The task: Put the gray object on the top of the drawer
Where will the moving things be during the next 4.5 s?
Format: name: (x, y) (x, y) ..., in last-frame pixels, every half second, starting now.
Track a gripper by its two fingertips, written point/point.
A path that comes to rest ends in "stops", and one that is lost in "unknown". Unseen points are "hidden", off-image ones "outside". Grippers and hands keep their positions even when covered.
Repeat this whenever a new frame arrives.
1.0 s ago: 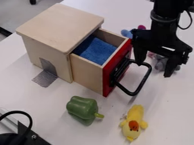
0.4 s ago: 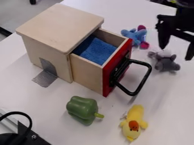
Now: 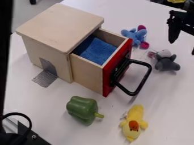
gray plush toy: (166, 61) (166, 61) (166, 61) (166, 61) (169, 60) (179, 52) (176, 25) (146, 2) (107, 7) (81, 19)
black robot gripper: (172, 43)/(193, 55) (165, 48)/(186, 58) (158, 54)/(177, 61) (151, 59)/(169, 64) (157, 60)/(169, 63) (169, 51)/(179, 54) (176, 35)/(184, 38) outside outside (61, 21)/(69, 24)

